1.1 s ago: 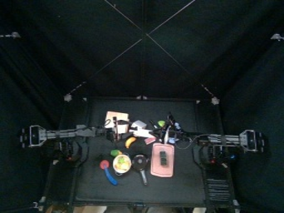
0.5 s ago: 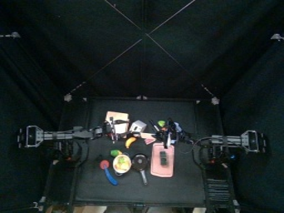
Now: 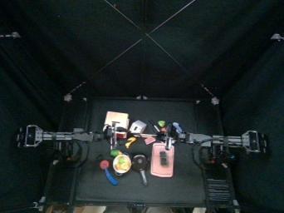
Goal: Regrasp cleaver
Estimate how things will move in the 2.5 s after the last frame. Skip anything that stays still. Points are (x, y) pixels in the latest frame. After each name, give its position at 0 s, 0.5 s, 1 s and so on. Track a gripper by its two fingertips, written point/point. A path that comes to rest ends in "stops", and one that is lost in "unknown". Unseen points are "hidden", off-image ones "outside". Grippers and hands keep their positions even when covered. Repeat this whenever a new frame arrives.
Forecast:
left gripper: (132, 136)/(131, 130) (134, 137)/(134, 129) (135, 138)/(137, 129) (137, 139)/(138, 132) (138, 139)/(139, 135) (139, 139)/(139, 137)

